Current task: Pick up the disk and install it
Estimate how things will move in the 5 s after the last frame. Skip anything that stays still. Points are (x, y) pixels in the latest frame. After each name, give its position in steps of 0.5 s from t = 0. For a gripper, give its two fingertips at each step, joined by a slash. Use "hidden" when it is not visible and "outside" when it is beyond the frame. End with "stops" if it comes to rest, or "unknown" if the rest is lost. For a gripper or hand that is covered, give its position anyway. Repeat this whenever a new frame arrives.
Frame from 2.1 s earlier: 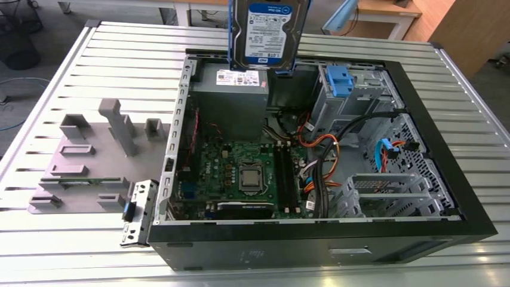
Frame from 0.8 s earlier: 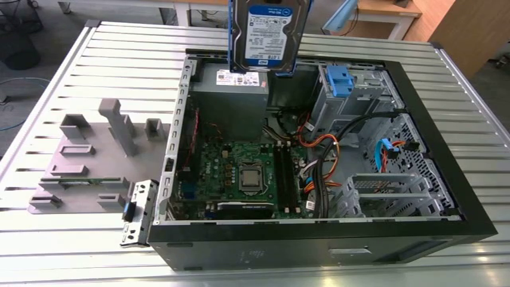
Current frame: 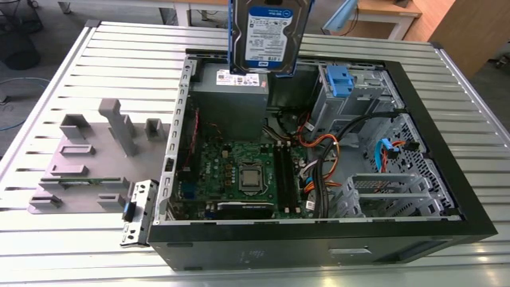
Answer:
hard disk in blue caddy: (267, 26) (267, 26) (268, 27) (268, 28) (268, 29) (268, 29) (268, 30) (268, 31) (269, 32) stops
gripper: outside/(272, 2) outside/(272, 3) outside/(272, 4) outside/(272, 5) outside/(272, 6) outside/(272, 6) outside/(272, 7) outside/(273, 8) outside/(273, 10) stops

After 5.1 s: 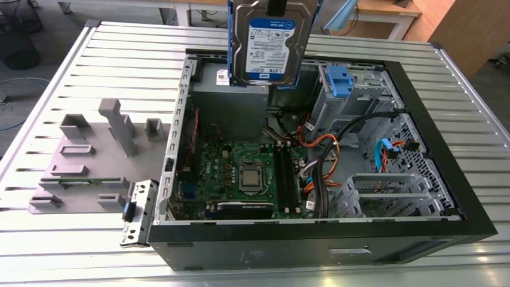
hard disk in blue caddy: (269, 36) (270, 38) (270, 40) (271, 42) (271, 44) (271, 46) (272, 47) (272, 49) stops
gripper: (272, 3)/(274, 14) (272, 4)/(274, 16) (273, 7)/(274, 18) (273, 9)/(275, 20) (273, 10)/(275, 22) (273, 12)/(275, 24) (274, 13)/(275, 26) (274, 15)/(276, 27) stops

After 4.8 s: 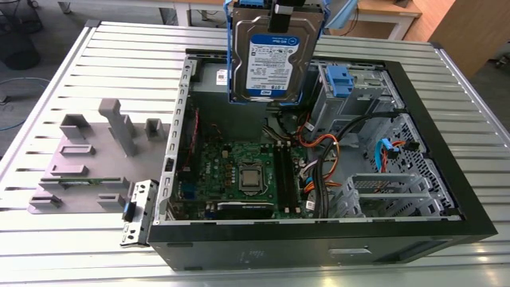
hard disk in blue caddy: (272, 52) (272, 52) (275, 52) (283, 53) (290, 54) (299, 54) (310, 54) (319, 54) (325, 54) stops
gripper: (274, 17)/(276, 30) (274, 17)/(276, 30) (276, 17)/(278, 30) (283, 18)/(285, 30) (294, 19)/(296, 31) (305, 20)/(308, 32) (316, 21)/(320, 33) (325, 21)/(329, 33) (332, 22)/(336, 34) stops

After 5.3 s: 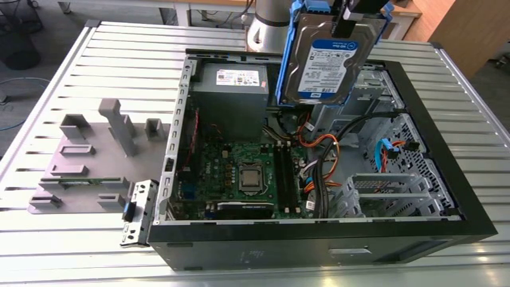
hard disk in blue caddy: (329, 55) (330, 58) (331, 61) (333, 64) (334, 67) (334, 69) (335, 69) (335, 70) stops
gripper: (334, 23)/(338, 35) (335, 26)/(340, 39) (337, 30)/(342, 44) (338, 35)/(343, 48) (339, 35)/(344, 48) (339, 35)/(344, 49) (339, 37)/(345, 51) stops

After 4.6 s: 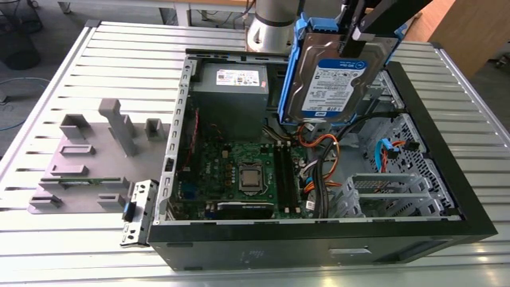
hard disk in blue caddy: (335, 73) (336, 74) (337, 75) (337, 77) (338, 78) (338, 79) (339, 80) (339, 82) (340, 84) (341, 87) (343, 93)
gripper: (341, 40)/(346, 54) (341, 40)/(346, 54) (341, 42)/(347, 56) (342, 43)/(347, 57) (342, 43)/(347, 57) (342, 44)/(348, 59) (343, 46)/(348, 61) (343, 48)/(349, 62) (344, 51)/(350, 66) (346, 55)/(352, 71) (348, 61)/(354, 77)

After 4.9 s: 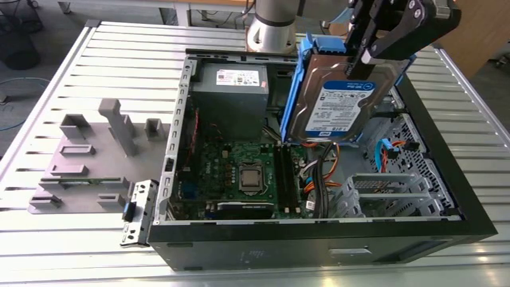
hard disk in blue caddy: (343, 92) (344, 99) (346, 106) (348, 114) (350, 120) (351, 125) (352, 130) (353, 133) (356, 133) (362, 134) (371, 134)
gripper: (348, 60)/(354, 76) (350, 67)/(357, 84) (353, 75)/(360, 93) (356, 83)/(363, 102) (358, 90)/(365, 109) (360, 95)/(367, 115) (361, 99)/(369, 120) (362, 101)/(369, 122) (365, 102)/(372, 122) (372, 102)/(380, 123) (383, 103)/(391, 123)

